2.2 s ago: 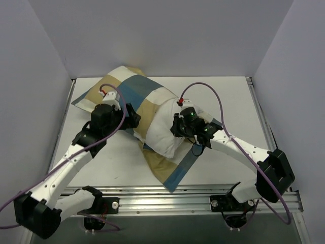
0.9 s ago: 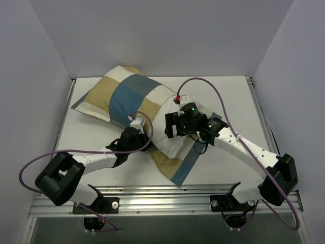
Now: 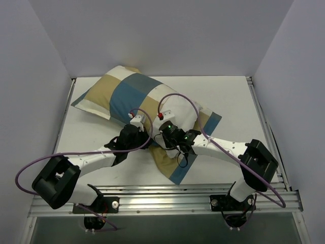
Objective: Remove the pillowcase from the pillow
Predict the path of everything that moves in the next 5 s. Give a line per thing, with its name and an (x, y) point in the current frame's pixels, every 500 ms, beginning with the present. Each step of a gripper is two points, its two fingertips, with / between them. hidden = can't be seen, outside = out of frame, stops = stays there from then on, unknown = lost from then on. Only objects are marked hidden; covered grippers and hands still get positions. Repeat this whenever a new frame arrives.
white pillow: (148, 111) (151, 107) (156, 112) (154, 111) (154, 115) (154, 122) (155, 127) (155, 127) (153, 127) (149, 127) (144, 128)
blue and tan checked pillowcase: (141, 115) (143, 115) (150, 121) (150, 119) (150, 119) (150, 119) (148, 119) (148, 119) (146, 118) (140, 114) (129, 109)
robot's left gripper: (153, 139)/(153, 139) (140, 117)/(140, 117) (140, 117)/(140, 117) (128, 131)/(141, 126) (124, 106)/(140, 103) (138, 112)/(151, 109) (133, 125)/(144, 119) (133, 126)/(143, 120) (132, 126)/(143, 120) (127, 121)/(140, 116) (133, 88)/(148, 86)
robot's right gripper: (168, 140)/(168, 140) (177, 121)/(177, 121) (176, 129)/(176, 129) (160, 135)/(161, 135) (161, 144)/(176, 138) (184, 117)/(201, 119) (173, 119)/(187, 119) (175, 116)/(190, 115) (176, 132)/(177, 132) (171, 103)/(171, 103) (161, 123)/(161, 123)

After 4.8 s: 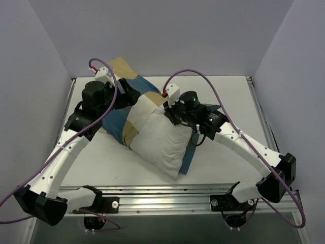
white pillow: (145, 127) (140, 131) (140, 131) (146, 139) (152, 141) (159, 139) (162, 140) (174, 125) (177, 120) (176, 119) (174, 118)
blue and tan checked pillowcase: (134, 109) (121, 110) (121, 110) (122, 124) (122, 128) (122, 128) (119, 124) (128, 113) (131, 108) stops
robot's left gripper: (125, 97)/(140, 94) (150, 99)/(165, 100) (155, 106)/(155, 106) (139, 99)/(139, 99) (127, 95)/(127, 95) (116, 98)/(132, 96) (123, 148)/(138, 144) (134, 137)/(148, 133) (130, 127)/(145, 124) (127, 134)/(141, 131) (140, 139)/(152, 135)
robot's right gripper: (165, 114)/(165, 114) (160, 122)/(161, 122) (162, 122)/(162, 122) (176, 128)/(176, 128) (189, 133)/(189, 133) (196, 121)/(197, 121) (170, 116)/(187, 111) (158, 152)/(171, 138) (168, 147)/(182, 135) (176, 137)/(176, 137) (170, 131)/(170, 131)

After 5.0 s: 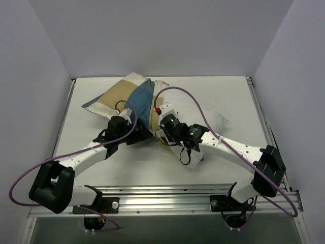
white pillow: (174, 118) (173, 117) (173, 117) (179, 124) (178, 124) (182, 120) (148, 140) (141, 150) (140, 152) (152, 154) (179, 154)
blue and tan checked pillowcase: (131, 107) (132, 108) (134, 110) (144, 121) (143, 129) (139, 131) (112, 130) (110, 128) (110, 127) (113, 126) (118, 125)
robot's left gripper: (141, 138)/(153, 134) (149, 130)/(152, 129) (134, 123)/(134, 123) (122, 107)/(122, 107) (114, 114)/(114, 114) (113, 101)/(113, 101) (86, 110)/(86, 110) (90, 110)/(90, 110) (95, 109)/(95, 109) (91, 109)/(91, 109) (81, 110)/(81, 110)
robot's right gripper: (170, 131)/(170, 131) (169, 130)/(170, 130) (184, 124)/(184, 124) (200, 120)/(200, 120) (198, 122)/(198, 122) (204, 110)/(204, 110) (235, 86)/(235, 86) (165, 119)/(181, 109) (137, 147)/(147, 131) (147, 149)/(147, 148) (184, 139)/(184, 139)

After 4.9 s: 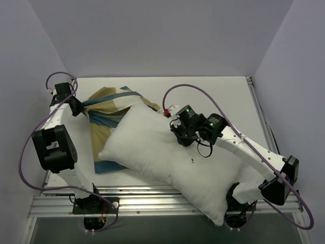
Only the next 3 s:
white pillow: (175, 157) (204, 138) (221, 124) (211, 124) (209, 124) stops
robot's left gripper: (82, 109)/(82, 109) (80, 113)/(80, 113) (73, 112)/(75, 111) (66, 117)/(82, 106) (44, 109)/(68, 101) (11, 148)/(40, 135) (16, 151)/(43, 137)
robot's right gripper: (180, 142)/(180, 142) (208, 101)/(208, 101) (223, 101)/(224, 101) (211, 96)/(227, 99) (250, 87)/(275, 95) (292, 117)/(319, 130) (292, 123)/(318, 136)

